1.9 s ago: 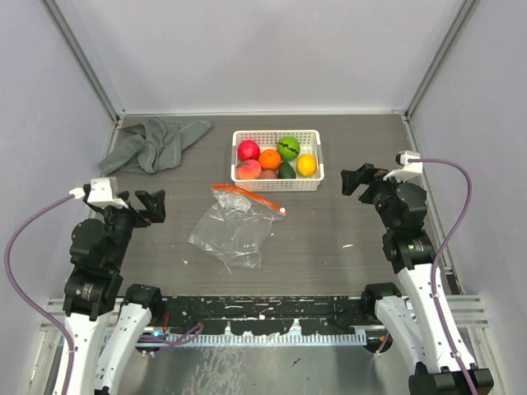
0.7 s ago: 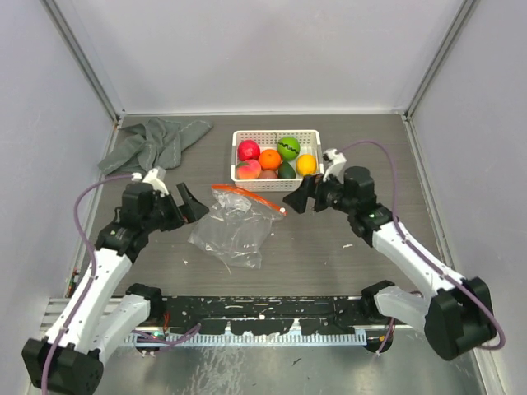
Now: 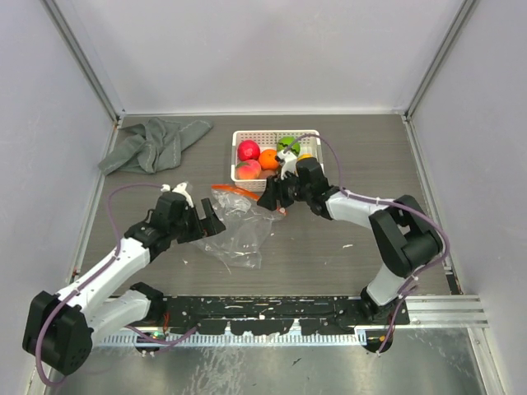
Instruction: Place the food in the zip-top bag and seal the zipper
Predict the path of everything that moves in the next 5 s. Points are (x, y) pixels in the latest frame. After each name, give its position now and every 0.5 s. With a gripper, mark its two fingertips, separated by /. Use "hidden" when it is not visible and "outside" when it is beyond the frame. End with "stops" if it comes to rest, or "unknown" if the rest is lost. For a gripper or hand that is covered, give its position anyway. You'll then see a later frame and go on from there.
clear zip-top bag with orange zipper: (236, 225) (235, 228) (235, 211) (233, 199) (224, 206) (217, 212) (208, 208) (206, 200) (210, 214) (208, 218) (210, 221)
robot's left gripper: (200, 234)/(224, 226) (201, 237)/(225, 229) (204, 213)/(226, 203) (210, 204)/(225, 189) (215, 200)/(225, 189) (226, 201)/(232, 195) (218, 202)/(219, 202) (210, 199)/(211, 199) (219, 211)/(220, 211) stops
robot's right gripper: (257, 203)/(269, 197) (261, 207)/(262, 207) (258, 196)/(258, 196) (247, 205)/(247, 205) (237, 212)/(237, 212) (232, 214)/(232, 214) (227, 220)/(231, 215) (228, 204)/(245, 189) (222, 195)/(246, 183) (233, 208)/(256, 202) (243, 215)/(257, 213)

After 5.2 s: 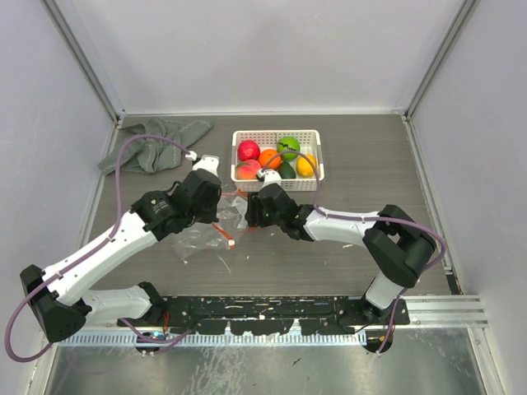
clear zip-top bag with orange zipper: (212, 222) (215, 221) (220, 218) (234, 208) (212, 212) (204, 220) (198, 220) (199, 217) (197, 213) (193, 214) (193, 215)
robot's left gripper: (213, 209)/(214, 209) (210, 209)/(211, 209) (202, 205)/(203, 206) (195, 201)/(196, 201) (186, 199)/(187, 199) (190, 211)/(191, 211) (188, 209)/(190, 209) (189, 204)/(190, 204) (184, 201)/(185, 202) stops
robot's right gripper: (247, 216)/(260, 213) (237, 213)/(252, 208) (238, 210)/(256, 201) (243, 191)/(260, 178) (224, 208)/(238, 200) (212, 208)/(227, 200) (234, 191)/(252, 182) (272, 161)/(297, 154) (292, 164)/(312, 158) (298, 165)/(316, 160) (296, 163)/(316, 159)

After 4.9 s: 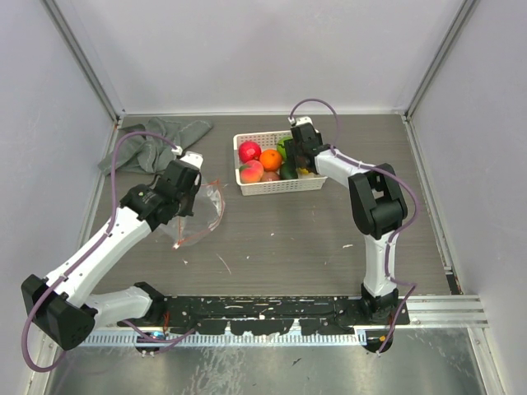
clear zip-top bag with orange zipper: (193, 215) (194, 216) (195, 216) (202, 212) (206, 212) (211, 213) (207, 216) (208, 217) (202, 212) (198, 210) (197, 211)
yellow lemon: (306, 165) (309, 167) (310, 161) (289, 164) (258, 173) (230, 183) (226, 193) (199, 220) (188, 227) stops
robot's left gripper: (184, 204)/(185, 204) (187, 205)/(188, 205) (190, 207)/(191, 207) (202, 202)/(203, 202) (209, 200)/(210, 200) (212, 200)/(213, 200) (212, 200)/(212, 200) (211, 201)/(211, 201) (204, 199)/(204, 199) (196, 200)/(196, 200) (192, 203)/(193, 203)
robot's right gripper: (296, 164)/(316, 159) (300, 165)/(318, 161) (300, 160)/(319, 156) (274, 161)/(294, 156) (246, 172)/(264, 166) (223, 184)/(238, 176) (220, 196)/(235, 190) (218, 202)/(235, 193) (216, 199)/(235, 186) (249, 177)/(272, 166) (280, 160)/(304, 154)

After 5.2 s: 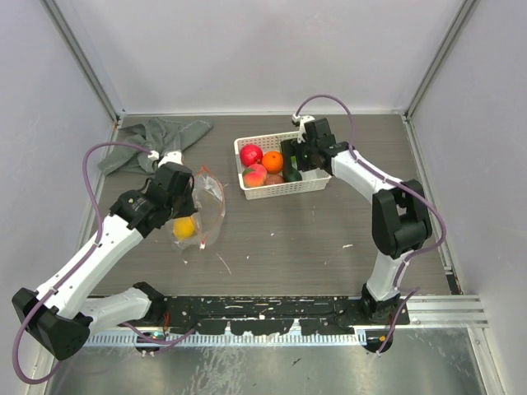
clear zip-top bag with orange zipper: (197, 211) (197, 213) (198, 214) (198, 215) (198, 215) (198, 216) (201, 218) (206, 219) (204, 225) stops
yellow lemon: (184, 226) (186, 226) (186, 225) (186, 225) (186, 225) (186, 225) (189, 226) (193, 228) (189, 239) (185, 241) (180, 241)
dark green avocado: (291, 174) (293, 174) (295, 174) (300, 171) (292, 170) (259, 173) (235, 176) (227, 178) (223, 188) (215, 204) (197, 233)
robot's left gripper: (191, 205)/(192, 205) (191, 206)/(192, 206) (193, 207)/(194, 207) (194, 207)/(194, 207) (194, 208)/(195, 207) (196, 208)/(197, 208) (201, 209)/(202, 209) (207, 207)/(208, 207) stops
robot's right gripper: (284, 169)/(307, 164) (284, 177)/(304, 173) (286, 180)/(302, 176) (289, 177)/(305, 173) (283, 168)/(300, 164) (250, 178)/(266, 170) (222, 188)/(237, 180) (215, 187)/(229, 181) (212, 195)/(226, 191) (212, 200)/(227, 195) (211, 204)/(228, 197)

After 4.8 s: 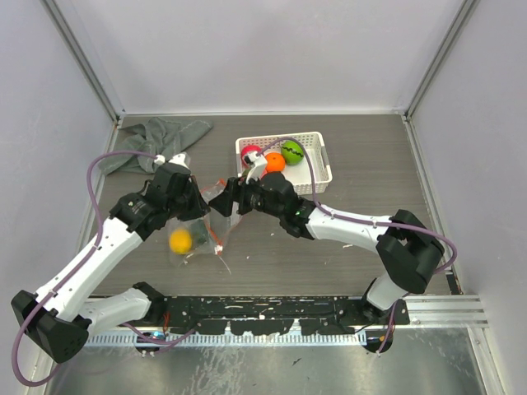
reddish-brown round fruit: hidden hidden hidden (278, 183) (278, 183) (281, 182) (283, 181) (285, 179) (279, 170) (246, 187) (227, 199)
robot's right gripper: (210, 203)/(227, 196) (214, 205)/(231, 194) (239, 178)/(260, 169) (263, 170)/(286, 165) (265, 179)/(286, 174) (269, 189)/(288, 184) (273, 189)/(290, 184) (274, 180)/(292, 176) (264, 167)/(283, 160) (230, 189)/(244, 175) (214, 208)/(224, 190)

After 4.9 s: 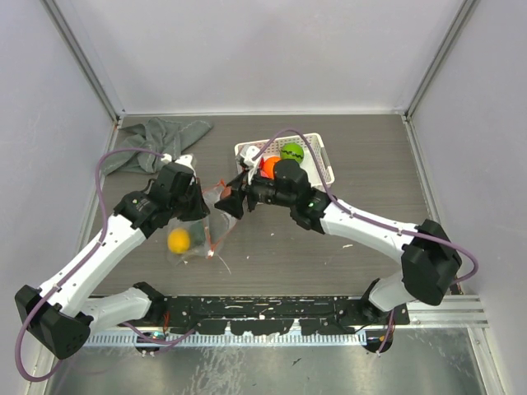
clear zip-top bag with orange zipper: (202, 223) (203, 225) (203, 225) (205, 225) (207, 224) (210, 221) (212, 217) (214, 212) (215, 207) (210, 209) (206, 211)
yellow lemon: (179, 240) (181, 239) (182, 239) (182, 239) (184, 238) (187, 237) (192, 235) (198, 229) (202, 226) (196, 230) (189, 233)
dark green avocado: (196, 233) (198, 233) (199, 233) (199, 232) (201, 230) (206, 226) (210, 221) (215, 215) (216, 212) (211, 215) (205, 219)
reddish-brown round fruit: (228, 197) (225, 208) (221, 222) (219, 227) (219, 230) (220, 226) (222, 222) (225, 218) (226, 215) (220, 219) (215, 223)
robot's left gripper: (208, 211)/(209, 210) (209, 211)/(210, 211) (209, 210)/(210, 210) (209, 210)/(209, 210) (208, 210)/(209, 209) (207, 209)/(208, 209) (201, 208)/(202, 208) (196, 197)/(197, 197) (193, 202)/(194, 201) (189, 200)/(190, 200) (188, 199)/(189, 199)
robot's right gripper: (216, 204)/(226, 187) (213, 216)/(223, 199) (212, 216)/(223, 197) (215, 213)/(227, 194) (226, 196)/(241, 181) (225, 199)/(234, 191) (231, 180)/(231, 180) (228, 173)/(228, 173) (225, 176)/(227, 175) (218, 188)/(228, 179) (229, 182)/(245, 167)

